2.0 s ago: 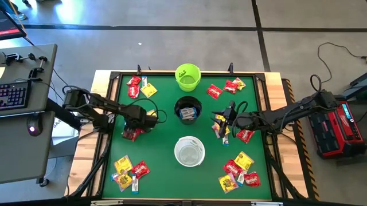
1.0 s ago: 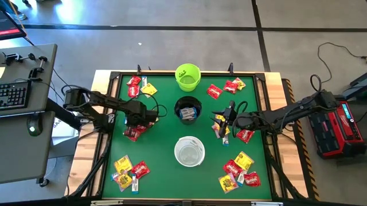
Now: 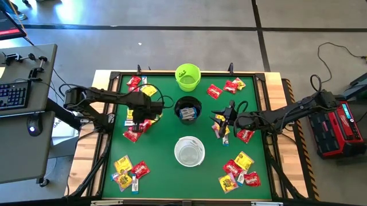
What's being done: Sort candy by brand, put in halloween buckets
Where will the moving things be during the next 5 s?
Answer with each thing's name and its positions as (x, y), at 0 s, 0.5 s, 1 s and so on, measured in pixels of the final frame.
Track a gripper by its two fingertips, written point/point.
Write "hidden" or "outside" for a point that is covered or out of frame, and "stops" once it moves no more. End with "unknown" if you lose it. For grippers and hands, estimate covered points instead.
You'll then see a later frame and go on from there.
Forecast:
white and blue candy bar: (132, 123) (132, 123) (132, 123) (132, 123) (133, 123) (139, 122) (148, 119) (162, 116) (178, 113) (188, 112) (188, 113)
robot's left gripper: (138, 119)/(138, 120) (136, 119)/(135, 126) (136, 119)/(136, 125) (138, 119)/(137, 125) (139, 121)/(139, 123) (141, 119)/(141, 119) (148, 113)/(148, 113) (167, 98)/(167, 98) (188, 97)/(188, 97) (192, 106)/(192, 106) (190, 110)/(191, 111)
robot's right gripper: (209, 116)/(211, 112) (210, 117)/(211, 112) (210, 117)/(211, 112) (210, 117)/(211, 112) (210, 117)/(211, 112) (210, 117)/(211, 112) (209, 116)/(211, 112) (209, 115)/(211, 111) (209, 112)/(211, 108) (210, 111)/(212, 107) (209, 105)/(210, 104)

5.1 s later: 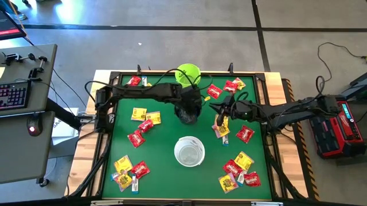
robot's left gripper: (196, 109)/(197, 112) (215, 113)/(216, 116) (223, 123)/(223, 123) (224, 125)/(224, 125) (214, 131)/(214, 131) (203, 135)/(203, 135) (201, 127)/(201, 127) (190, 115)/(190, 115) (162, 89)/(162, 89) (148, 79)/(150, 79) (144, 77)/(149, 78)
robot's right gripper: (209, 104)/(210, 104) (209, 105)/(209, 105) (208, 108)/(208, 108) (208, 110)/(208, 110) (207, 113)/(207, 113) (210, 110)/(210, 110) (208, 108)/(208, 108) (209, 107)/(209, 107) (212, 107)/(212, 107) (211, 106)/(213, 104) (213, 102)/(215, 100)

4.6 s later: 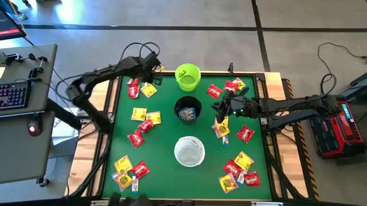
robot's left gripper: (148, 78)/(150, 79) (144, 77)/(149, 78) (142, 80)/(147, 81) (142, 81)/(147, 81) (142, 80)/(146, 81) (144, 79)/(145, 79) (150, 81)/(150, 81) (160, 81)/(160, 81) (153, 80)/(155, 81) (148, 78)/(152, 81) (146, 79)/(151, 82)
robot's right gripper: (212, 106)/(214, 104) (213, 101)/(215, 99) (212, 101)/(215, 99) (212, 102)/(214, 100) (212, 100)/(214, 98) stops

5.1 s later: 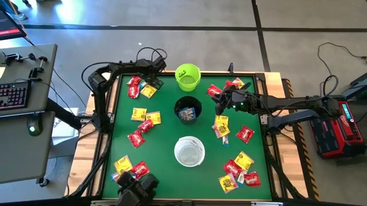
white and blue candy bar: (143, 85) (144, 84) (149, 84) (163, 85) (165, 93) (165, 93) (165, 93) (165, 93) (164, 93) (164, 93) (161, 94)
robot's left gripper: (146, 78)/(150, 82) (149, 78)/(149, 78) (153, 78)/(153, 78) (160, 75)/(160, 75) (161, 80)/(162, 81) (159, 90)/(163, 94) (158, 89)/(163, 94) (159, 94)/(164, 99) (160, 96)/(163, 99) (161, 99)/(161, 99) (158, 92)/(158, 92)

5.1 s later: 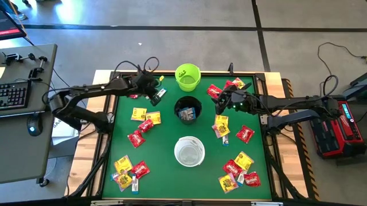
robot's left gripper: (158, 91)/(158, 91) (157, 93)/(158, 98) (157, 93)/(158, 98) (157, 96)/(159, 101) (157, 100)/(157, 100) (159, 98)/(160, 98) (155, 97)/(158, 103) (156, 99)/(158, 103) (157, 99)/(157, 99) (156, 94)/(156, 94) (156, 91)/(156, 91)

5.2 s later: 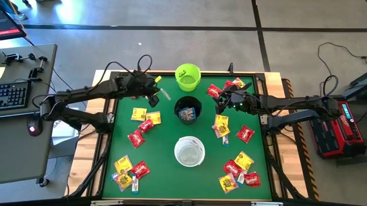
white and blue candy bar: (165, 94) (178, 90) (182, 98) (186, 105) (189, 110) (188, 111) (188, 113) stops
robot's left gripper: (160, 89)/(160, 89) (173, 84)/(173, 84) (185, 90)/(185, 90) (185, 99)/(185, 99) (183, 105)/(183, 105) (183, 106)/(183, 106) (189, 106)/(189, 107) (191, 106)/(192, 109) (198, 103)/(198, 103) (188, 110)/(188, 110) (171, 110)/(171, 110)
robot's right gripper: (213, 97)/(218, 94) (213, 97)/(218, 94) (213, 98)/(218, 94) (214, 98)/(219, 94) (214, 98)/(219, 94) (215, 95)/(220, 92) (215, 93)/(220, 90) (216, 99)/(220, 95) (214, 105)/(216, 103) (216, 115)/(217, 114) (223, 127)/(228, 125)

